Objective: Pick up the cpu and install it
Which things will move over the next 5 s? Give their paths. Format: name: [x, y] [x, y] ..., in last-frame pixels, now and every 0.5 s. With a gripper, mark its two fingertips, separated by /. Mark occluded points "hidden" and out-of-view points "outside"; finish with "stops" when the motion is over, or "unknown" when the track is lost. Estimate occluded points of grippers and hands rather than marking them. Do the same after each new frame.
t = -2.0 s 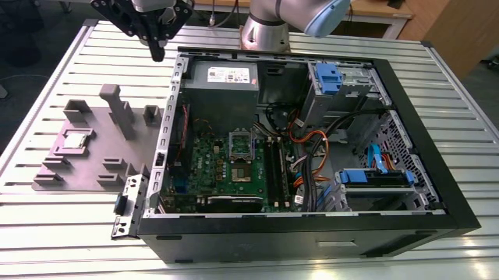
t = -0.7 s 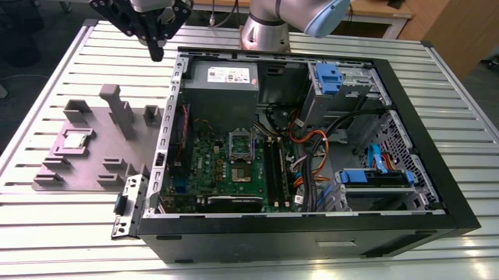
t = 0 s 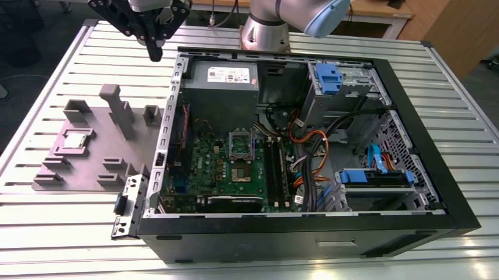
gripper: [158, 61]/[158, 61] [157, 61]/[157, 61] [156, 61]/[156, 61] [155, 61]/[154, 61] [153, 61]/[153, 61] [153, 61]/[153, 61] [149, 61]/[149, 61] [141, 61]/[141, 61] [138, 61]/[138, 61] stops

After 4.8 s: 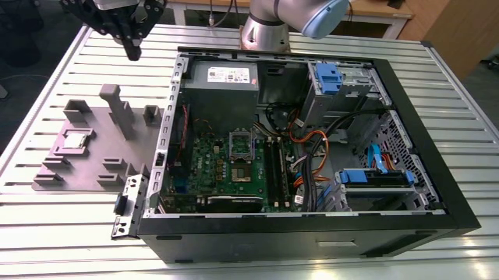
gripper: [137, 61]/[137, 61] [136, 61]/[136, 61] [135, 61]/[135, 61] [134, 61]/[134, 61] [133, 61]/[133, 61] [132, 61]/[132, 61] [131, 61]/[131, 61] [130, 61]/[129, 61] stops

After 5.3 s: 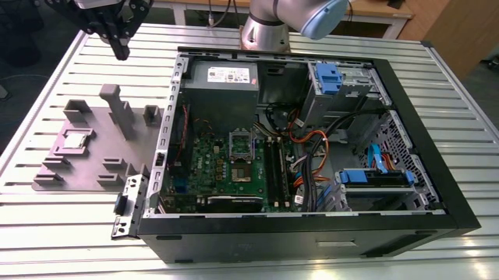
gripper: [126, 61]/[126, 61] [123, 60]/[122, 60] [121, 60]/[121, 60] [119, 60]/[119, 60] [117, 60]/[117, 60] [116, 60]/[115, 60] [113, 60]/[113, 60] [109, 60]/[109, 60] [105, 60]/[105, 60] [101, 60]/[100, 60] [97, 60]/[96, 60]

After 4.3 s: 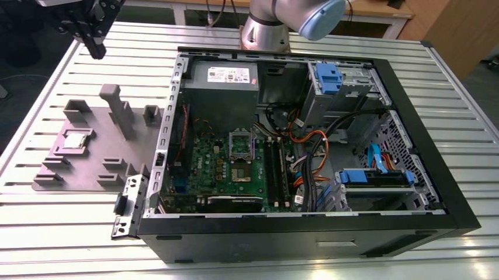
gripper: [103, 60]/[102, 60] [98, 60]/[97, 60] [96, 60]/[96, 60] [96, 60]/[96, 60] [95, 60]/[95, 60] [91, 60]/[91, 60] [86, 60]/[86, 60] [75, 60]/[75, 60] [62, 60]/[62, 60] [47, 60]/[47, 60] [31, 60]/[31, 60]

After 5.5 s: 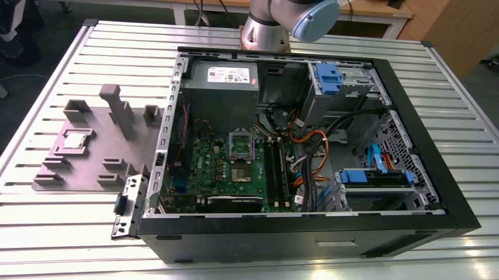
gripper: [19, 60]/[18, 60] [18, 60]/[18, 60] [18, 60]/[18, 60] [19, 60]/[18, 60] [25, 60]/[11, 59] [32, 59]/[3, 58] [33, 59]/outside [33, 59]/outside [34, 60]/[1, 59] [38, 65]/[5, 63] [39, 67]/[7, 66]

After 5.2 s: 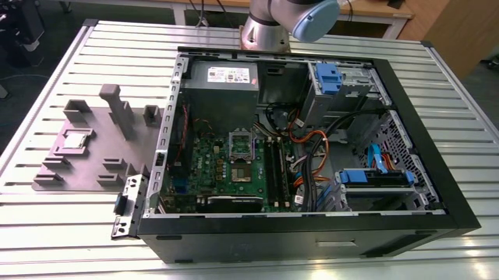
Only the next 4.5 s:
gripper: [40, 68]/[7, 66] [41, 69]/[8, 68] [41, 70]/[9, 68] [42, 70]/[9, 69] [44, 74]/[12, 72] stops

